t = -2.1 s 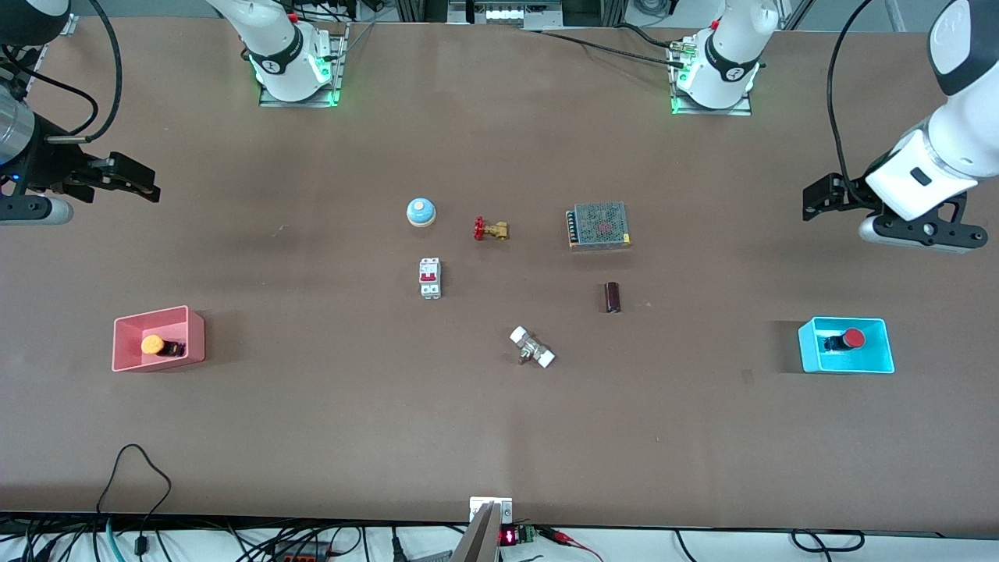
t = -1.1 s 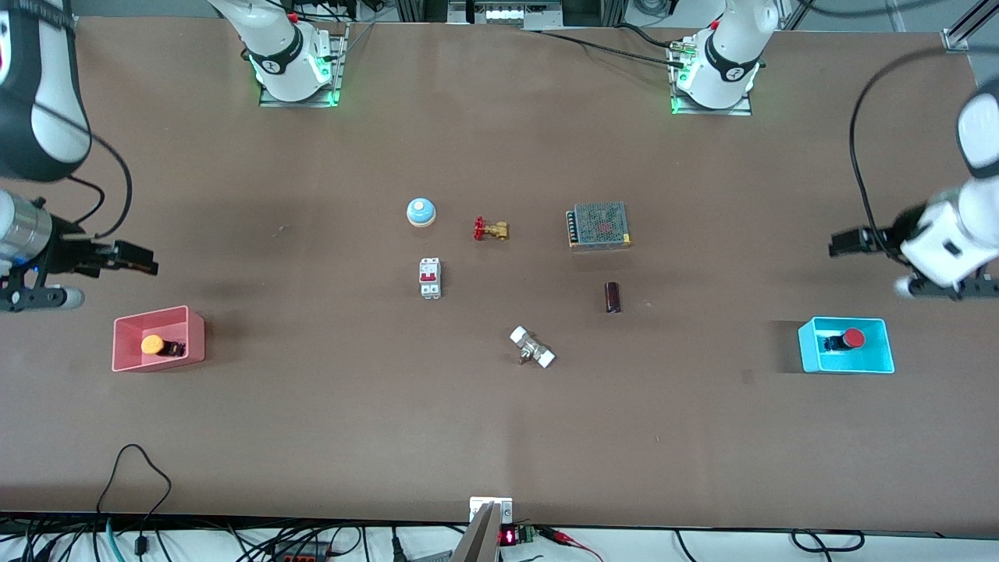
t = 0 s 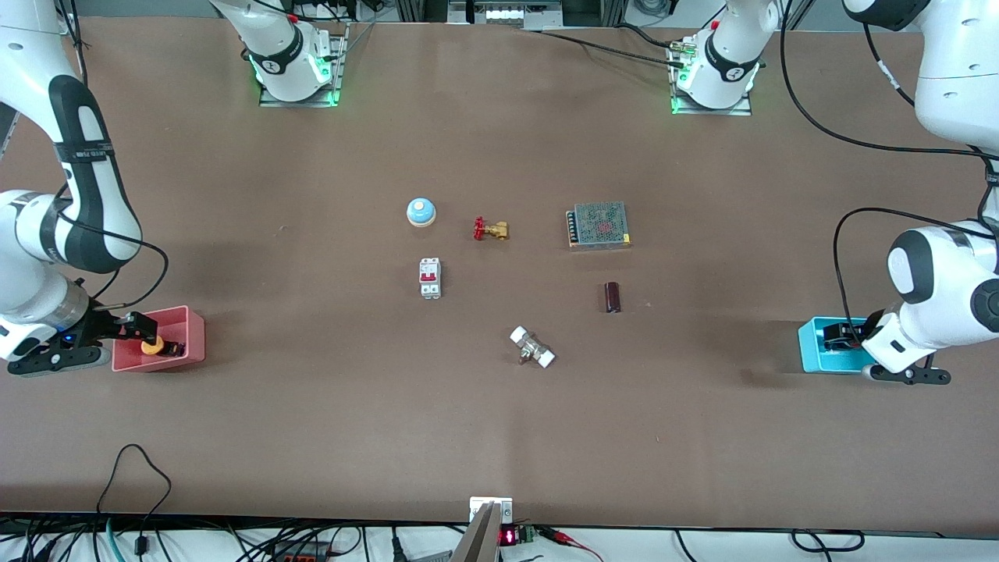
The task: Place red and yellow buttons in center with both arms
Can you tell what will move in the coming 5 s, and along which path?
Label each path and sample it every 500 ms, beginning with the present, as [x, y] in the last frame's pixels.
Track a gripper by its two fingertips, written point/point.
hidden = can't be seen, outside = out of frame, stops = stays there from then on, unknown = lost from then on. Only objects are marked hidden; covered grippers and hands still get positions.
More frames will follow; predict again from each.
red push button: [844, 340] [846, 340] [847, 340] [816, 326] [777, 309] [736, 293] [721, 287] stops
yellow push button: [161, 345] [161, 345] [161, 345] [161, 345] [161, 345] [160, 346] [154, 345] [179, 306] [239, 299] [307, 307] [330, 308]
robot's left gripper: [828, 340]/[870, 342] [837, 343]/[857, 344] [841, 346]/[861, 347] [843, 319]/[865, 321] [773, 295]/[795, 295] [728, 296]/[747, 296] [715, 287]/[734, 287] [712, 287]/[736, 287] [707, 287]/[749, 286] [750, 273]/[801, 271] [778, 253]/[835, 255]
robot's right gripper: [102, 349]/[152, 342] [115, 351]/[163, 343] [126, 351]/[172, 343] [131, 351]/[174, 344] [141, 350]/[171, 345] [148, 350]/[167, 346] [146, 350]/[164, 347] [148, 301]/[169, 298] [274, 293]/[292, 293] [301, 305]/[318, 305] [324, 306]/[340, 306]

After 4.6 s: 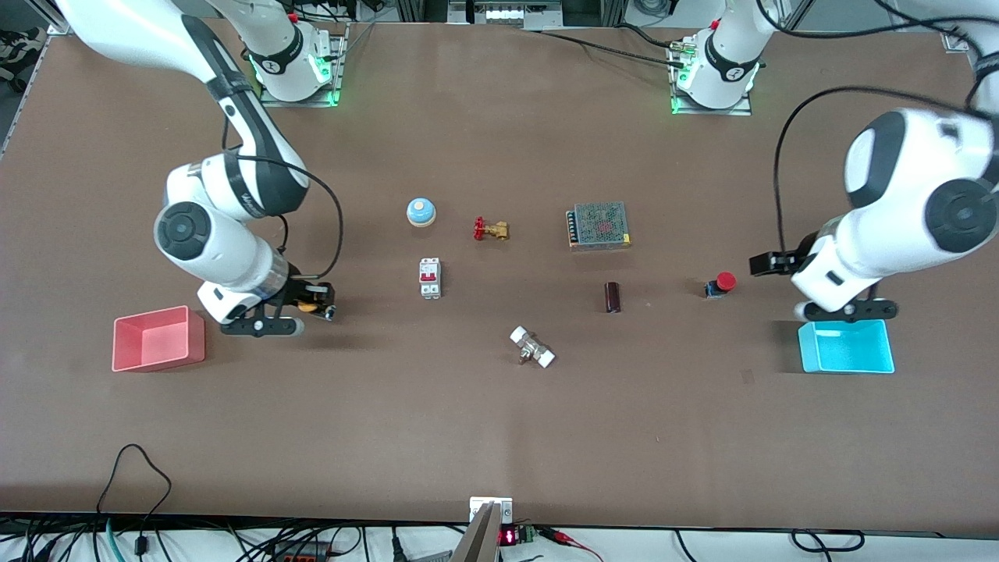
yellow push button: [315, 308] [332, 308] [339, 308] stops
robot's left gripper: [755, 270]/[807, 268] [780, 251]/[837, 254] [796, 242]/[856, 249] [808, 238]/[867, 245] [816, 218]/[877, 229] [817, 204]/[879, 216] [819, 204]/[880, 216] [818, 204]/[879, 215] [814, 202]/[875, 213] [803, 199]/[864, 210] [806, 197]/[868, 208]
robot's right gripper: [305, 305]/[322, 305] [324, 306]/[340, 306] [327, 308]/[343, 307] [327, 308]/[346, 306] [326, 308]/[348, 305] [322, 308]/[352, 305] [328, 315]/[369, 314] [205, 267]/[260, 266] [65, 214]/[129, 220] [91, 217]/[154, 220] [88, 217]/[148, 222]

